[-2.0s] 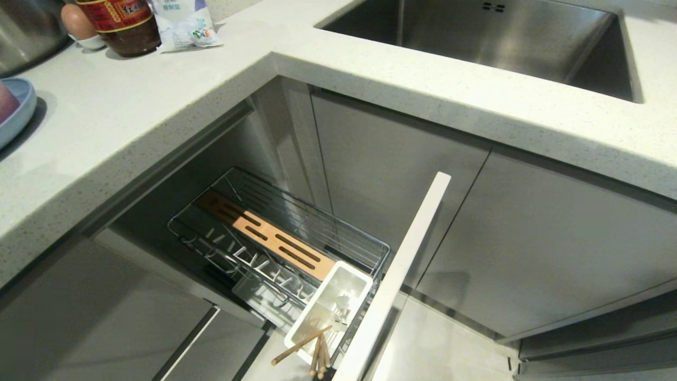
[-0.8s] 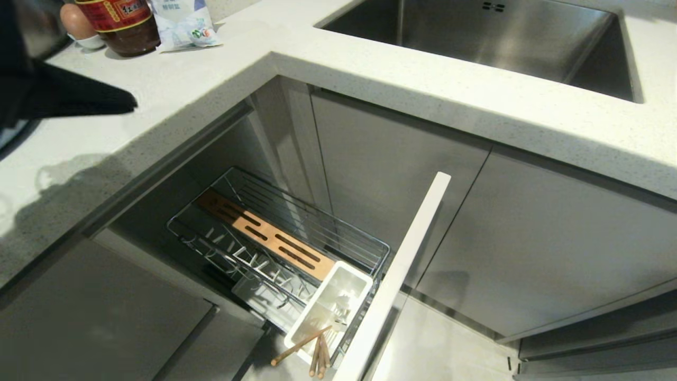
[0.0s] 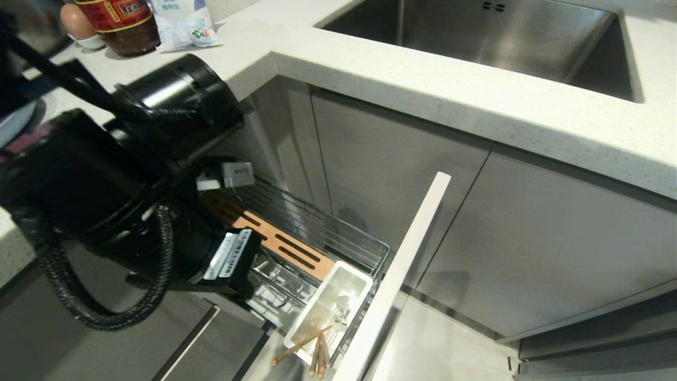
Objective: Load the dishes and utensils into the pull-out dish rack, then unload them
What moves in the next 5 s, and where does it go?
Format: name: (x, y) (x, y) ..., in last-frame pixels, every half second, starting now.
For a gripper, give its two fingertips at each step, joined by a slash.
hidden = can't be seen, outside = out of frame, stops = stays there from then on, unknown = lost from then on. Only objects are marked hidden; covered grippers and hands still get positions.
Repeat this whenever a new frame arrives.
wooden chopstick: (301, 344) (301, 344) (301, 344) (301, 344) (301, 344) (302, 344) (305, 340) (280, 326) (256, 312) (233, 300) hidden
robot's left gripper: (245, 297)/(247, 297) (246, 337)/(276, 339) (232, 364)/(288, 374) (238, 369)/(301, 378) (240, 370)/(305, 379) (266, 372)/(290, 375) (289, 373)/(293, 373) (268, 374)/(273, 374) (255, 360)/(260, 361) (202, 341)/(206, 342) (48, 296)/(51, 298)

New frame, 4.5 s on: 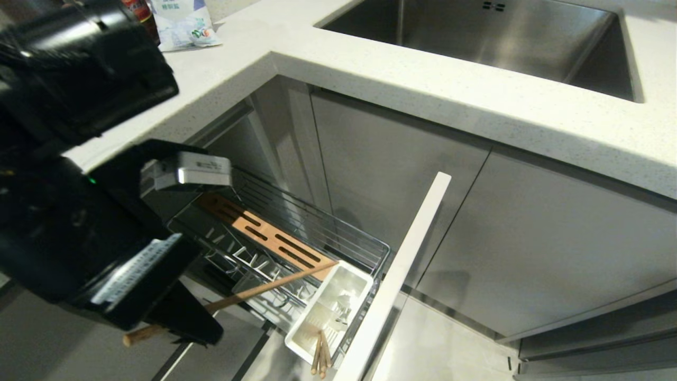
robot's left gripper: (207, 344)/(212, 346) (62, 300)/(65, 302) outside outside outside outside outside outside outside outside outside

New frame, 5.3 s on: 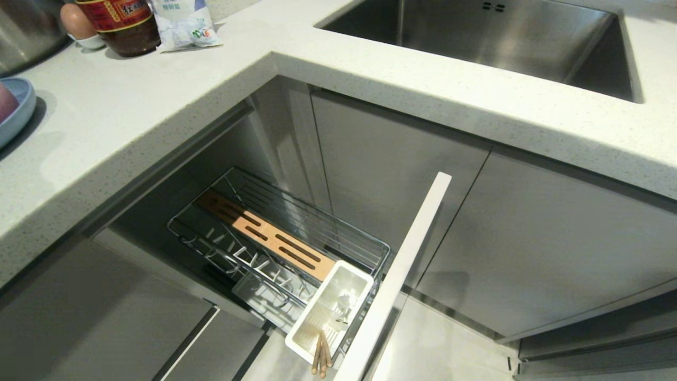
robot's left gripper: outside outside outside outside outside outside outside outside (195, 151)/(196, 150) (330, 237)/(331, 237) (401, 309)/(403, 309)

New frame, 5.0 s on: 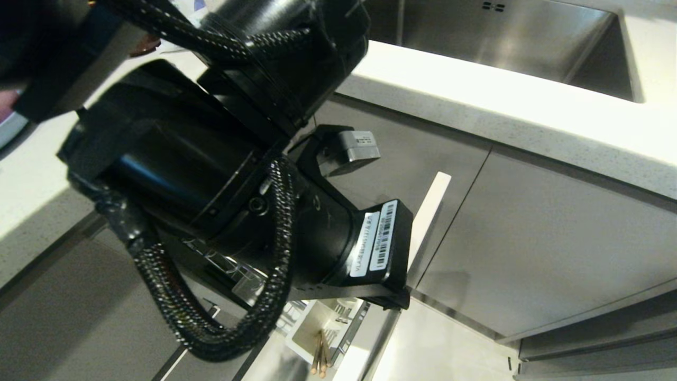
pull-out wire dish rack with gray front: (307, 272) (306, 271) (301, 269) (283, 258) (265, 248) (240, 232) (223, 221) (210, 213) stops
robot's left gripper: (401, 309)/(403, 309) (418, 340)/(420, 340) (396, 326)/(398, 327) (356, 299)/(357, 300) (308, 259)/(309, 259) (255, 229)/(256, 229) (196, 205)/(197, 205) (196, 204)/(197, 204) (227, 213)/(228, 213) (164, 164)/(165, 164) outside

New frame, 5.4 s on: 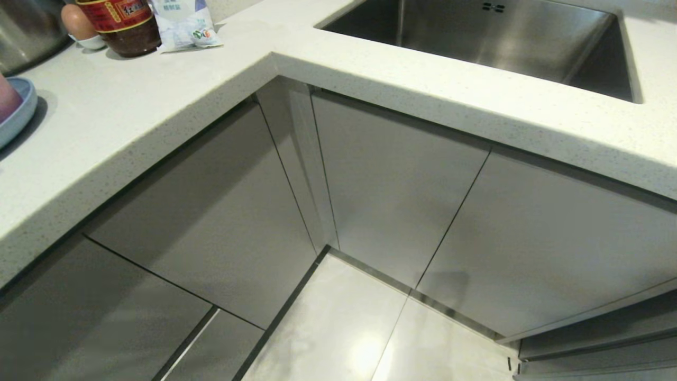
wooden chopstick: hidden hidden hidden hidden hidden hidden hidden (21, 173) (56, 181) (93, 191) (117, 200)
pull-out wire dish rack with gray front: (207, 212) (207, 212) (207, 212) (207, 212) (207, 212) (210, 214) (225, 225) (242, 241) (256, 258) (266, 275) (272, 289)

